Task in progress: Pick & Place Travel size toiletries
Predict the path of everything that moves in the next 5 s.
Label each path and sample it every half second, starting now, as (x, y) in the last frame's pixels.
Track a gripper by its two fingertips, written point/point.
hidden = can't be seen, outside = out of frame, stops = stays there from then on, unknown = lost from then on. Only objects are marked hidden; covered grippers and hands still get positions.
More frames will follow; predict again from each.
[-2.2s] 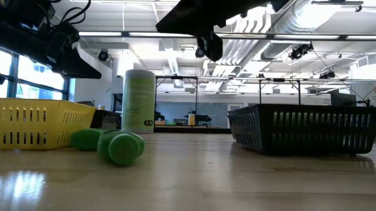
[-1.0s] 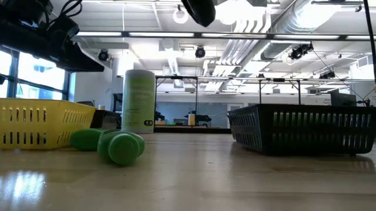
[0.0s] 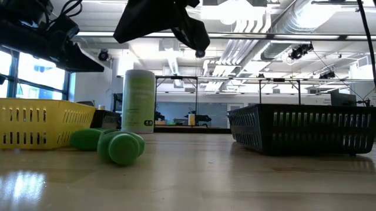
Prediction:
green bottle with round cap: (120, 147) (120, 147) (120, 147) (120, 147) (120, 147) (120, 147) (120, 147) (120, 147) (129, 144) (142, 143) (155, 143)
robot's right gripper: (116, 38)/(116, 38) (115, 39)/(118, 43) (99, 21)/(132, 57) (98, 18)/(132, 58) (122, 46)/(151, 72) (123, 48)/(152, 72) (115, 56)/(147, 80) (107, 109)/(140, 124) (99, 138)/(136, 148) (111, 137)/(143, 142) (129, 143)/(157, 143)

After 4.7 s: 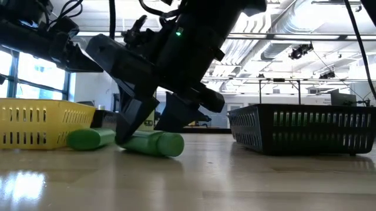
green bottle with round cap: (149, 143) (159, 142) (158, 141) (160, 126) (187, 62) (256, 30) (295, 88) (308, 92) (312, 94) (311, 101) (310, 108)
robot's right gripper: (118, 141)/(149, 143) (130, 145)/(158, 144) (133, 145)/(153, 145) (127, 138)/(147, 141) (158, 63)/(173, 70) (226, 43)/(237, 48) (266, 100)/(276, 96) (277, 108)/(283, 103) (287, 113)/(288, 106) (284, 114)/(284, 105) (271, 106)/(273, 100)

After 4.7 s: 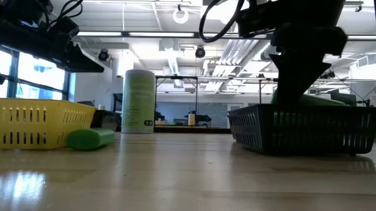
green bottle with round cap: (310, 105) (310, 110) (310, 113) stops
robot's right gripper: (281, 114)/(282, 105) (265, 98)/(267, 94) (230, 75)/(237, 77) (169, 56)/(174, 59) (146, 43)/(150, 46) (150, 49)/(153, 52) (180, 19)/(183, 22) (186, 35)/(189, 37) (185, 63)/(188, 65) (187, 60)/(188, 62) (191, 67)/(193, 68)

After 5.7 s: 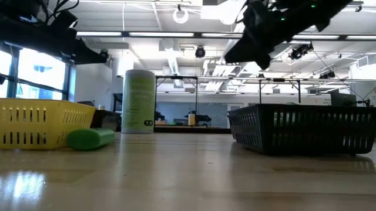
robot's left gripper: (105, 61)/(106, 61) (105, 61)/(106, 61) (105, 61)/(106, 61) (105, 61)/(106, 61) (106, 60)/(107, 60) (108, 58)/(107, 56) (120, 50)/(120, 47) (138, 55)/(138, 53) (130, 63)/(130, 63) (38, 76)/(38, 76) outside
robot's right gripper: (221, 58)/(222, 60) (249, 41)/(250, 43) (265, 43)/(265, 45) (276, 47)/(276, 49) (280, 59)/(280, 61) (279, 57)/(279, 59) (279, 63)/(279, 64) stops

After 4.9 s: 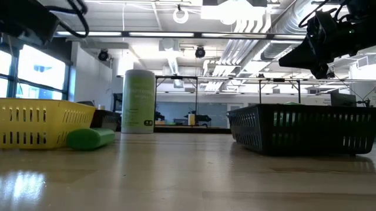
yellow plastic basket: (43, 124) (48, 122) (51, 118) (53, 124) stops
black plastic basket: (85, 123) (89, 123) (93, 124) (96, 124) stops
robot's left gripper: outside outside (27, 120)/(27, 120) (37, 135)/(37, 135) (38, 132)/(39, 132) (39, 117)/(39, 117) (65, 96)/(67, 96) (55, 103)/(91, 89) (83, 114)/(127, 102) (77, 145)/(124, 143) (81, 143)/(121, 142)

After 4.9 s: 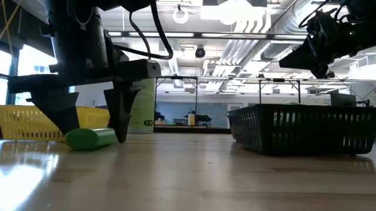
green oval toiletry bottle: (92, 139) (95, 139) (96, 138) (101, 128) (171, 56) (215, 29) (250, 57) (264, 76) (268, 89) (263, 100) (258, 109)
robot's left gripper: (79, 143)/(123, 142) (82, 145)/(112, 144) (84, 145)/(108, 144) (89, 136)/(111, 136) (159, 71)/(177, 61) (214, 32)/(230, 16) (246, 66)/(264, 53) (261, 94)/(282, 81) (261, 98)/(286, 83) (268, 89)/(291, 75) (298, 45)/(300, 44)

